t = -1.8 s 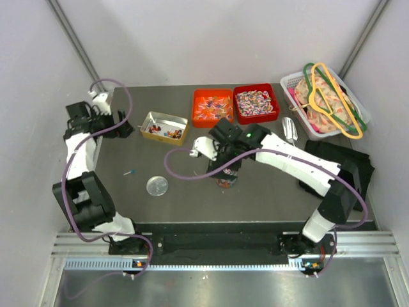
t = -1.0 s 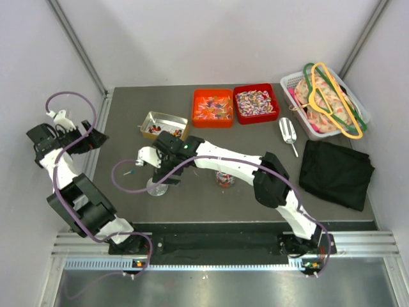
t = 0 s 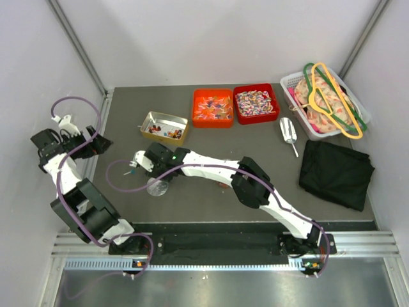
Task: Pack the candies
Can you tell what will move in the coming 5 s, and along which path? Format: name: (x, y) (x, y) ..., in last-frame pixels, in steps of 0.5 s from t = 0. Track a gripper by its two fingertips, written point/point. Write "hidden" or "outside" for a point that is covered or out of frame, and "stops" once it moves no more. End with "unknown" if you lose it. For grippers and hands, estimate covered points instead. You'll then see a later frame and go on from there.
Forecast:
round silver jar lid: (157, 186) (161, 187) (177, 159) (196, 131) (215, 131) (223, 134) (227, 134) (229, 133) (229, 132) (229, 129) (227, 123)
robot's left gripper: (96, 146)/(112, 142) (98, 147)/(113, 143) (112, 145)/(124, 142) (150, 126)/(158, 131) (169, 121)/(179, 134) (176, 107)/(182, 130) (211, 125)/(207, 147) (219, 122)/(218, 137) (221, 127)/(220, 137) (222, 133)/(221, 136) (220, 135)/(220, 137)
robot's right gripper: (163, 179)/(164, 175) (164, 176)/(164, 176) (181, 144)/(181, 144) (205, 119)/(205, 119) (221, 119)/(221, 119) (231, 122)/(231, 122) (237, 119)/(237, 119) (235, 123)/(235, 123) (234, 123)/(234, 123) (234, 122)/(234, 122) (236, 119)/(244, 109)

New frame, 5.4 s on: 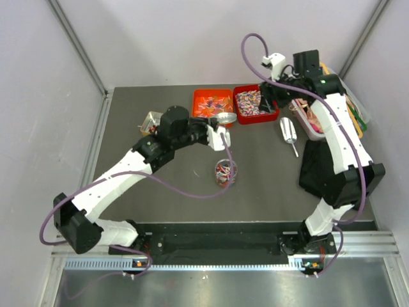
round silver jar lid: (225, 118) (224, 133) (224, 158) (226, 165) (228, 169) (227, 169) (226, 166) (226, 174) (228, 200) (228, 212) (228, 214)
robot's left gripper: (216, 120)/(217, 123) (215, 140)/(216, 143) (216, 153)/(216, 155) (220, 166)/(219, 167) (221, 165)/(221, 166) (220, 167)/(220, 167) (220, 162)/(220, 162) (219, 160)/(219, 160) (219, 160)/(219, 160) (207, 148)/(207, 149) (185, 140)/(186, 145)
robot's right gripper: (259, 108)/(270, 99) (268, 128)/(285, 115) (271, 152)/(287, 139) (271, 156)/(288, 142) (271, 154)/(288, 140) (271, 154)/(288, 139) (269, 155)/(286, 140) (253, 156)/(267, 140) (238, 148)/(248, 136) (240, 188)/(244, 173) (236, 207)/(236, 197)

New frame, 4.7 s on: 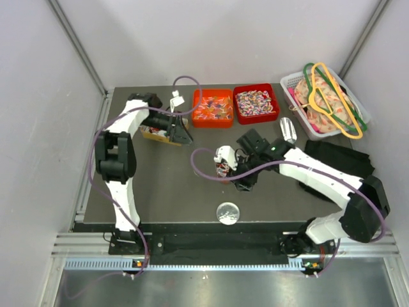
round silver jar lid: (228, 214) (228, 214) hidden hidden hidden (201, 180) (206, 174) (212, 165) (219, 156) stops
robot's left gripper: (194, 141)/(194, 144) (181, 138)/(182, 143) (178, 139)/(179, 144) (179, 138)/(179, 143) (179, 138)/(179, 143) (179, 139)/(180, 146) (196, 140)/(193, 155) (206, 136)/(200, 156) (215, 143)/(210, 157) (217, 144)/(211, 158) (216, 151)/(214, 155)
robot's right gripper: (238, 190)/(240, 180) (234, 214)/(232, 202) (232, 226)/(229, 218) (230, 224)/(229, 220) (229, 221)/(229, 221) (207, 191)/(207, 191) (220, 172)/(220, 172) (223, 160)/(223, 160) (223, 157)/(223, 157) stops

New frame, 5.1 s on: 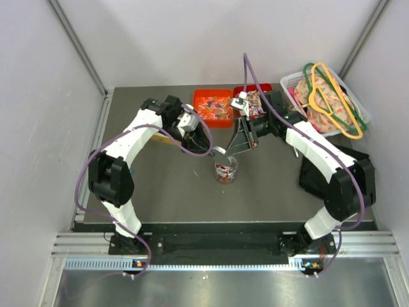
robot's left gripper: (216, 151)/(214, 155) (216, 152)/(215, 155) (218, 149)/(217, 151) (224, 147)/(223, 147) (224, 145)/(224, 145) (223, 149)/(223, 148) (221, 149)/(221, 149) stops
robot's right gripper: (225, 154)/(225, 154) (228, 150)/(228, 144) (244, 144)/(257, 128) (228, 164)/(236, 141) (226, 162)/(234, 139) (225, 161)/(232, 138) (226, 160)/(235, 138) (225, 162)/(233, 139) stops

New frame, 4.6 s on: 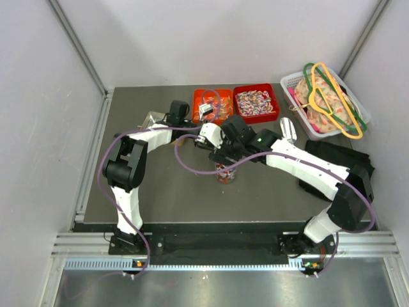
robot's left gripper: (221, 150)/(221, 149) (220, 152)/(221, 147) (209, 141)/(210, 136) (199, 133)/(201, 131) (199, 137)/(201, 134) (199, 137)/(201, 136) (199, 140)/(201, 141) (208, 157)/(206, 161) (208, 161)/(204, 167) stops
robot's right gripper: (225, 159)/(233, 140) (225, 159)/(233, 140) (224, 167)/(230, 148) (225, 173)/(231, 155) (224, 173)/(230, 156) (225, 171)/(232, 154) (225, 172)/(232, 155) (225, 174)/(233, 155) (225, 173)/(232, 154) (227, 167)/(234, 150) (228, 159)/(230, 154)

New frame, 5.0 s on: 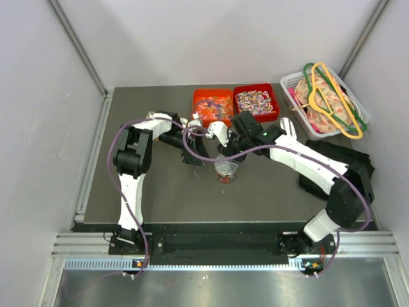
robot's left gripper: (210, 159)/(206, 167) (210, 160)/(206, 167) (208, 160)/(205, 168) (209, 159)/(212, 173) (210, 163)/(214, 178) (216, 162)/(220, 179) (221, 166)/(224, 183) (221, 164)/(225, 181) (222, 164)/(226, 182) (222, 164)/(226, 182) (222, 168)/(226, 187)
robot's right gripper: (228, 159)/(230, 154) (227, 161)/(228, 157) (225, 163)/(232, 144) (226, 164)/(232, 143) (229, 171)/(235, 151) (234, 152)/(245, 140) (230, 154)/(237, 149) (232, 156)/(236, 153) (234, 159)/(239, 156) (249, 159)/(251, 159) (248, 171)/(249, 171)

